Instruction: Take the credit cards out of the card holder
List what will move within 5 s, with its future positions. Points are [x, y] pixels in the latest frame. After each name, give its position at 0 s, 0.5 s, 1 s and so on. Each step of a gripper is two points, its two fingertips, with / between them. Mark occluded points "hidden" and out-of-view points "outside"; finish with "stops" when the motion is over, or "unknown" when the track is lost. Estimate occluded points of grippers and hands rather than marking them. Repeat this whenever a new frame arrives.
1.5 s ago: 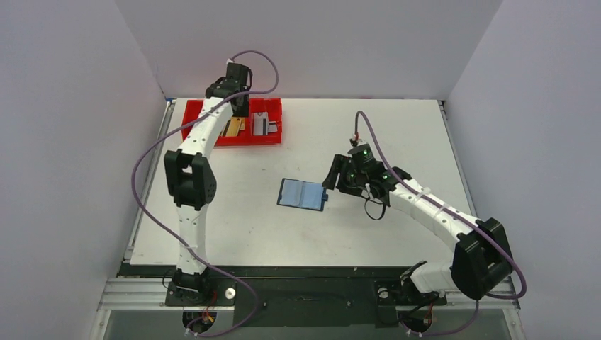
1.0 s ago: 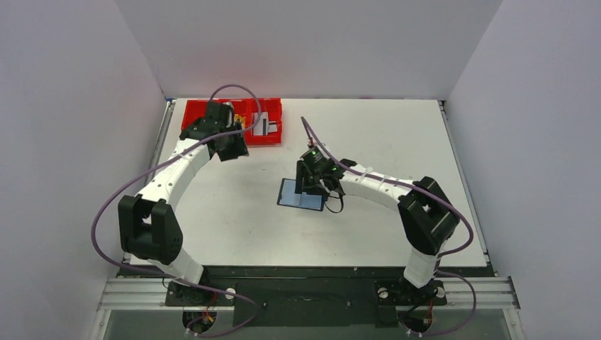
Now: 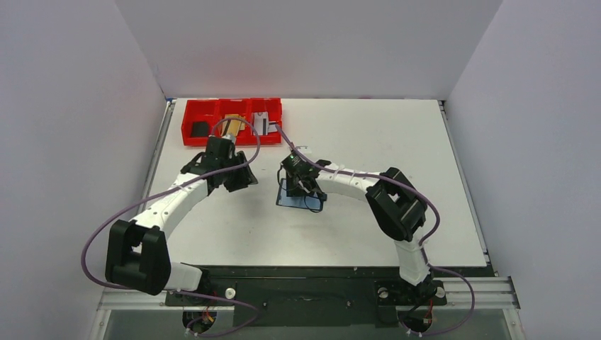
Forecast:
robot's left gripper: [249, 185]/[256, 182] [267, 196]/[273, 194] [276, 203]/[278, 202] [280, 203]/[280, 203] [284, 205]/[284, 205] [288, 198]/[288, 198] [298, 199]/[298, 199] [300, 200]/[300, 200] [300, 201]/[300, 201] [303, 201]/[303, 201] [310, 207]/[310, 207]
robot's right gripper: [290, 194]/[297, 194] [292, 198]/[293, 198] [293, 199]/[293, 199] [293, 199]/[293, 199] [291, 199]/[296, 199] [296, 200]/[304, 200] [303, 197]/[312, 199] [303, 197]/[313, 199] [305, 195]/[316, 198] [307, 195]/[318, 198] [314, 195]/[325, 199]

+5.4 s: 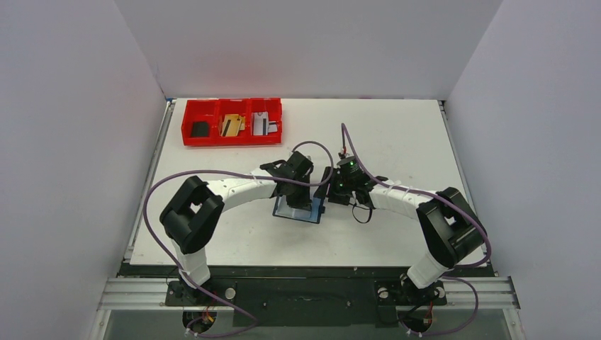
dark card holder with blue sleeves: [298, 206] [299, 206] [302, 206] [305, 207] [305, 207] [305, 207] [305, 207] [305, 207] [305, 207] [308, 208] [310, 210]
robot's left gripper: [311, 208]/[311, 208] [311, 206]/[311, 206] [301, 201]/[301, 201] [290, 208]/[293, 208] [280, 208]/[288, 208] [289, 205]/[294, 205] [290, 206]/[294, 206] [293, 207]/[296, 207] [303, 206]/[306, 206] [308, 208]/[311, 208] [314, 210]/[317, 210]

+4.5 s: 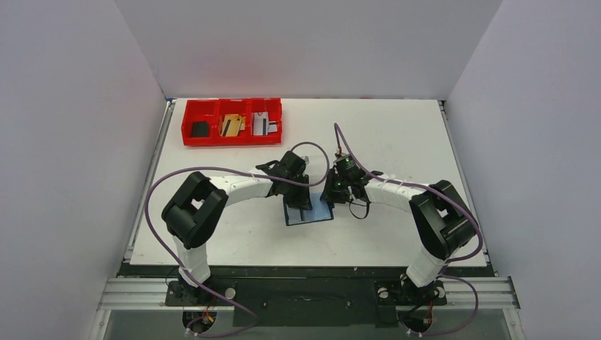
robot's left gripper: [309, 208]/[311, 208] [314, 210]/[317, 210] [316, 210]/[318, 210] [316, 210]/[318, 210] [310, 206]/[313, 206] [301, 201]/[307, 200] [302, 202]/[309, 201] [306, 200]/[313, 198] [310, 200]/[317, 198] [318, 198]/[324, 197] [323, 199]/[329, 197]
robot's right gripper: [321, 199]/[324, 199] [323, 195]/[327, 196] [319, 210]/[322, 210] [316, 215]/[319, 215] [315, 214]/[315, 214] [311, 211]/[311, 211] [310, 211]/[310, 211] [312, 206]/[316, 208] [322, 200]/[327, 202] [339, 195]/[345, 198] [344, 198]/[350, 201]

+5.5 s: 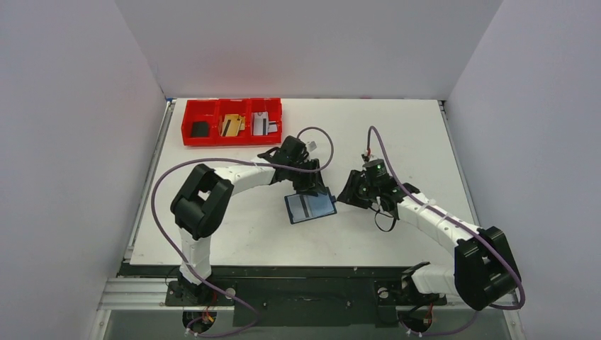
grey card with black stripe: [300, 208] [300, 208] [300, 208] [301, 207] [303, 206] [305, 205] [308, 204] stops
robot's left gripper: [319, 194]/[326, 193] [298, 193]/[303, 192] [290, 204]/[293, 203] [291, 206]/[292, 206] [293, 207]/[293, 207] [297, 204]/[297, 204] stops
robot's right gripper: [338, 199]/[343, 201] [316, 200]/[321, 201] [306, 206]/[310, 206] [304, 204]/[308, 205] [302, 204]/[306, 206] [307, 202]/[310, 204] [309, 199]/[311, 202] [311, 197]/[312, 198] [313, 198]/[313, 198] [317, 198]/[317, 198] [317, 197]/[318, 199]

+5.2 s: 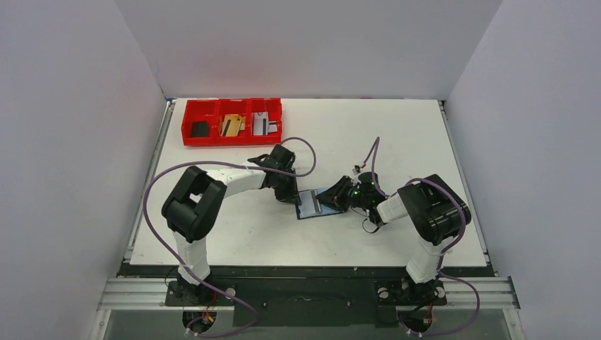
grey card with black stripe: [310, 201] [310, 201] [310, 201] [314, 202] [321, 201] [326, 200] [326, 198] [319, 185] [311, 175] [302, 170] [290, 162]
robot's left gripper: [300, 203]/[300, 203] [300, 203]/[300, 203] [300, 203]/[300, 203] [300, 204]/[300, 204] [300, 203]/[300, 203] [300, 203]/[300, 203] [293, 188]/[300, 185] [300, 184]/[305, 180] [306, 179]/[310, 174] [309, 175]/[309, 175] [294, 160]/[294, 160]
robot's right gripper: [317, 197]/[317, 198] [316, 200]/[316, 201] [317, 200]/[317, 200] [323, 199]/[323, 199] [330, 198]/[330, 198] [335, 197]/[335, 197] [333, 194]/[333, 194] [326, 179]/[326, 179] [317, 173]/[317, 173] [311, 173]/[314, 178] [325, 172]/[335, 179]

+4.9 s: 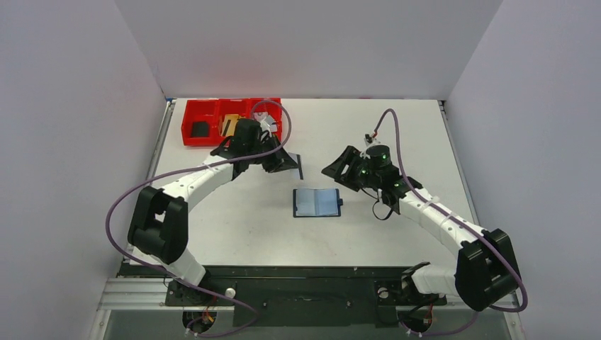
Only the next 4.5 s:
grey card with black stripe: [294, 166] [262, 135] [260, 122] [262, 123] [261, 124] hidden hidden hidden [261, 124] [261, 124]
robot's left gripper: [297, 165]/[297, 165] [262, 135]/[262, 135] [250, 117]/[250, 117] [257, 120]/[257, 120] [256, 123]/[265, 124] [256, 127]/[266, 126] [277, 197]/[287, 195] [289, 200]/[299, 197] [295, 203]/[304, 200] [299, 201]/[305, 199]
robot's right gripper: [323, 171]/[333, 177] [334, 176]/[346, 182] [339, 176]/[351, 182] [343, 179]/[354, 185] [343, 181]/[355, 187] [339, 188]/[352, 193] [333, 197]/[345, 201] [334, 201]/[341, 203] [335, 201]/[338, 201] [331, 203]/[334, 203]

